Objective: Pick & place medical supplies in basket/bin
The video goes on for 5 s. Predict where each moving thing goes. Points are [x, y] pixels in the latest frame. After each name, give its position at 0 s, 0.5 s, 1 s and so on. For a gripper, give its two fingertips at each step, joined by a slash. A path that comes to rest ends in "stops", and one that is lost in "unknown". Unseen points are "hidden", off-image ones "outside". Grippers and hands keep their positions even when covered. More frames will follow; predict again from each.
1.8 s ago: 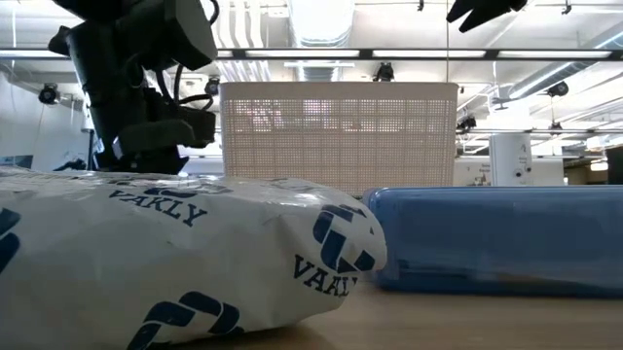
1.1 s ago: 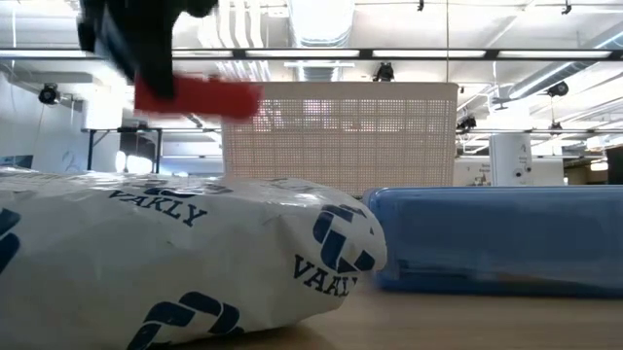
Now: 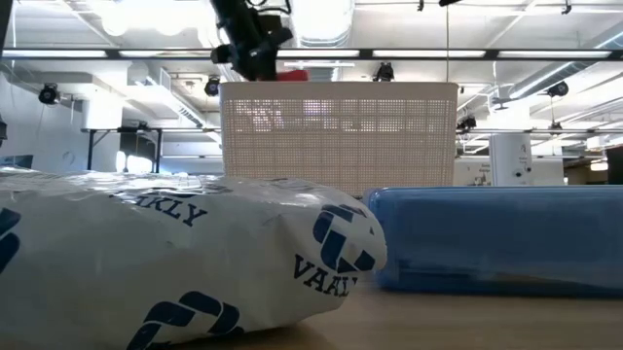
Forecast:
robot's left gripper: [263, 85]/[271, 83] [242, 72]/[252, 64] [258, 101]/[230, 111] [282, 187]/[255, 196] [264, 216]/[240, 224] [264, 149]/[253, 149] outside [289, 83]/[300, 84] [276, 51]/[291, 45] outside outside
robot's right gripper: outside/[438, 5] [413, 0]/[425, 8] outside/[427, 4] [427, 14]/[438, 22] [428, 15]/[439, 23] [429, 14]/[440, 21] [439, 1]/[448, 10] [486, 11]/[492, 38] [571, 33]/[584, 71] outside outside

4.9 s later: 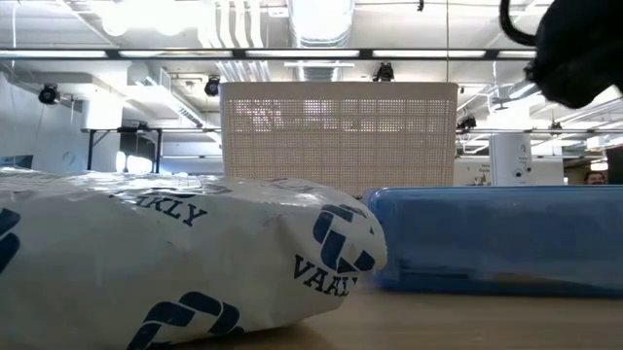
white cylindrical bottle: hidden hidden hidden hidden hidden hidden hidden [615, 199] [614, 226] [620, 235] [618, 239]
blue plastic case: [508, 240] [508, 240] [508, 240] [508, 240] [508, 240] [508, 240] [501, 240] [484, 240] [457, 241] [451, 241] [451, 241]
robot's right gripper: outside outside outside outside outside outside/[605, 188] outside outside outside/[617, 214] outside/[598, 138] outside/[615, 246]

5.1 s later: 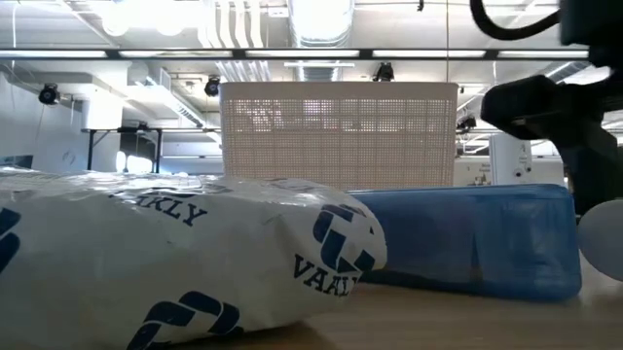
white cylindrical bottle: [617, 240] [577, 174] [359, 28] hidden hidden hidden hidden hidden hidden hidden hidden
blue plastic case: [451, 241] [416, 237] [414, 237] [414, 237] [414, 237] [414, 237] [414, 237] [414, 237] [414, 237] [410, 238] [407, 239]
robot's right gripper: outside/[608, 250] outside/[580, 203] outside/[342, 11] [335, 86]/[345, 90] [340, 91]/[349, 93] [388, 45]/[378, 62] [474, 117]/[467, 133] [473, 193]/[451, 190] [451, 209]/[433, 202] [428, 249]/[423, 236] [410, 228]/[412, 223]

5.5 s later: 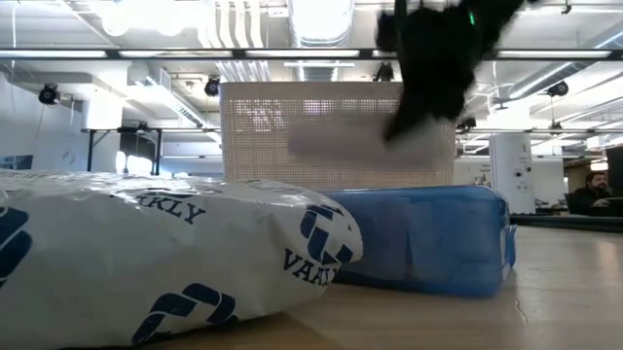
white gauze roll: [367, 142] [360, 2] hidden hidden hidden hidden hidden hidden hidden hidden hidden
white bottle with red label: hidden hidden hidden hidden hidden hidden hidden hidden hidden [150, 36] [262, 26]
robot's left gripper: outside outside outside outside outside outside outside outside outside outside [274, 50]/[289, 37]
robot's right gripper: [386, 148]/[389, 152] [348, 59]/[358, 64] [341, 62]/[357, 68] [394, 59]/[421, 67] [391, 71]/[420, 78] [385, 68]/[415, 77] [385, 68]/[415, 77] [384, 67]/[414, 77] [384, 64]/[413, 71] [396, 34]/[420, 45] [421, 6]/[442, 24]

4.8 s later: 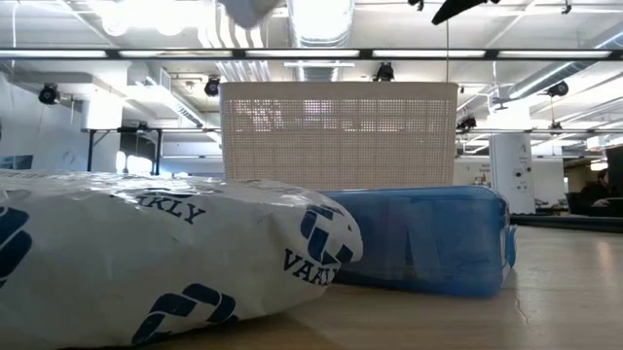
white bottle with red label: [250, 4] [279, 59] hidden hidden hidden hidden hidden hidden hidden hidden hidden
white gauze roll: hidden hidden hidden hidden hidden hidden [86, 75] [229, 16] hidden hidden hidden
robot's left gripper: [252, 8]/outside [271, 73]/[291, 54] [219, 49]/[238, 24] [14, 62]/[61, 34] outside outside/[6, 248] [18, 164]/[44, 164] outside [274, 36]/[296, 23] [184, 14]/outside [175, 116]/[179, 77]
robot's right gripper: [409, 6]/[431, 24] [430, 10]/[452, 25] [430, 10]/[452, 24] [426, 8]/[449, 23] [424, 6]/[446, 21] [424, 6]/[446, 21] [425, 6]/[447, 22] [424, 10]/[447, 19] [438, 17]/[458, 28] [443, 31]/[458, 43] [460, 17]/[462, 57]

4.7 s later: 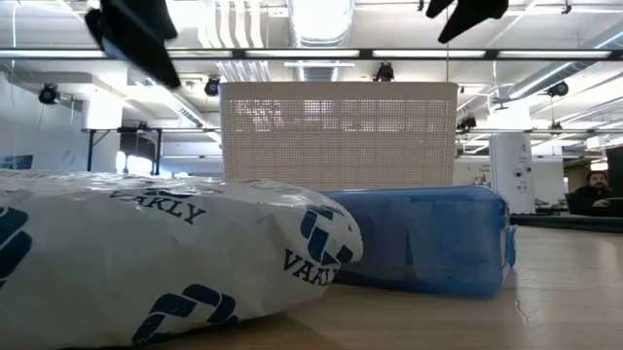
blue plastic case: [403, 239] [403, 239] [403, 239] [403, 239] [403, 239] [411, 239] [439, 238] [420, 238] [403, 238] [393, 239] [386, 240]
white Vakly package: [167, 256] [167, 256] [167, 256] [167, 256] [167, 256] [167, 256] [167, 256] [168, 255] [168, 255] [162, 255] [154, 254]
robot's left gripper: [174, 80]/[173, 43] [156, 155]/[163, 134] [167, 202]/[189, 183] [179, 205]/[196, 178] [164, 232]/[179, 203] [178, 229]/[193, 198] [180, 224]/[192, 179] [169, 218]/[179, 163] [151, 238]/[165, 193] [145, 244]/[161, 201] [171, 222]/[186, 168]
robot's right gripper: [429, 19]/[440, 42] [493, 41]/[487, 83] [284, 33]/[323, 104] [219, 133]/[266, 142] [245, 205]/[274, 187] [265, 228]/[289, 200] [265, 248]/[287, 218] [255, 247]/[283, 218] [239, 242]/[272, 216] [238, 250]/[273, 225] [229, 245]/[266, 221]

